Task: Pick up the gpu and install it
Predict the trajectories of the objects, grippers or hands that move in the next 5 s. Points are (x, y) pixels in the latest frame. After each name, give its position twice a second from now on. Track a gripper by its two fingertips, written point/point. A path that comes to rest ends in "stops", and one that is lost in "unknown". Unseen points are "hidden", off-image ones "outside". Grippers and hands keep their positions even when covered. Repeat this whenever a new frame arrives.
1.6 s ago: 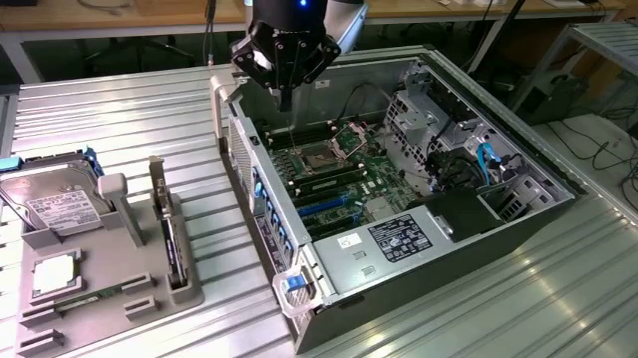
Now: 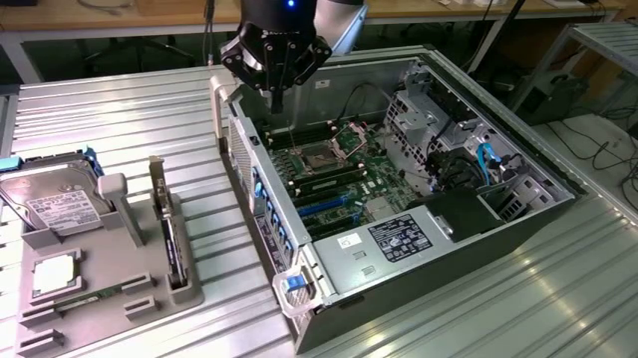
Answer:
gripper: (275, 109)/(275, 109) (273, 109)/(272, 109) (271, 110)/(271, 110) (269, 110)/(269, 110) (268, 111)/(267, 111) (266, 111)/(265, 111) (264, 111)/(264, 111) (262, 112)/(262, 112) (260, 112)/(259, 112) stops

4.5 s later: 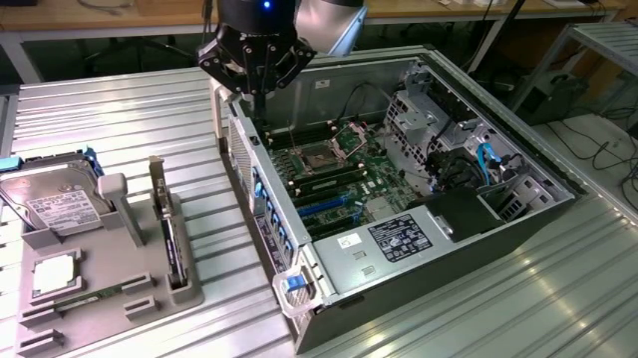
gripper: (258, 113)/(258, 113) (257, 113)/(256, 113) (255, 113)/(254, 113) (252, 114)/(252, 114) (249, 114)/(249, 114) (247, 115)/(247, 115) (246, 115)/(246, 115) (245, 115)/(244, 115) (243, 116)/(242, 116) stops

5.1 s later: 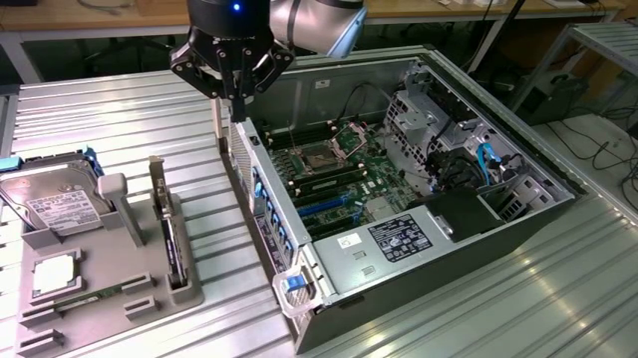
gripper: (239, 117)/(238, 117) (237, 118)/(236, 118) (234, 119)/(234, 119) (232, 120)/(231, 120) (229, 121)/(229, 121) (226, 122)/(226, 122) (223, 123)/(223, 123) (220, 124)/(219, 125) (216, 126)/(216, 126) (214, 127)/(213, 127) (211, 128)/(211, 128)

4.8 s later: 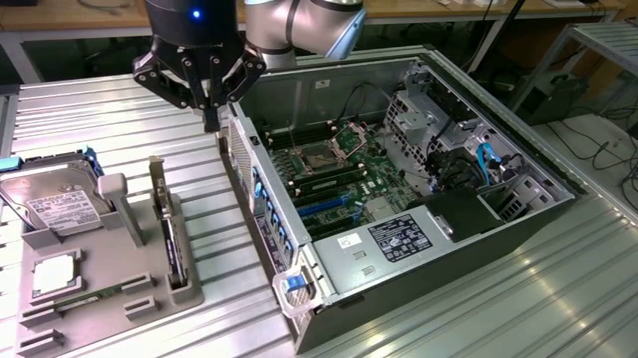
gripper: (213, 127)/(212, 128) (210, 129)/(210, 129) (208, 130)/(207, 130) (206, 132)/(205, 132) (203, 134)/(203, 134) (200, 136)/(200, 137) (197, 139)/(197, 139) (194, 141)/(193, 141) (190, 143)/(190, 143) (187, 145)/(186, 145) (183, 147)/(183, 147)

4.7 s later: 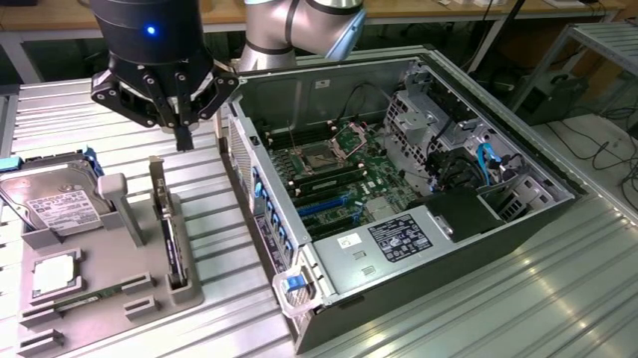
gripper: (185, 145)/(185, 146) (180, 148)/(180, 148) (174, 150)/(174, 150) (168, 152)/(168, 152) (163, 154)/(162, 154) (157, 156)/(157, 156) (151, 158)/(151, 158) (146, 159)/(145, 159) stops

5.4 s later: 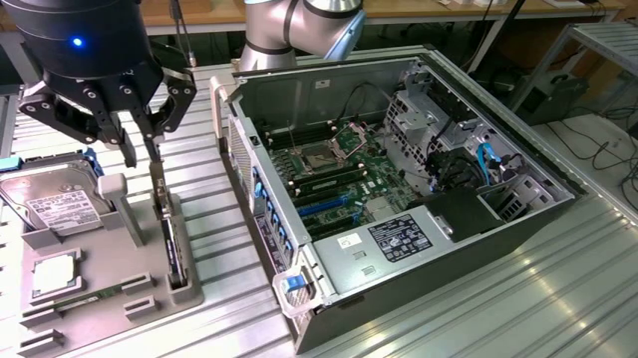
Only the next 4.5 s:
gripper: (153, 158)/(137, 161) (164, 155)/(124, 162) (169, 154)/(119, 164) (170, 157)/(120, 167) (170, 158)/(120, 169) (170, 159)/(121, 170) stops

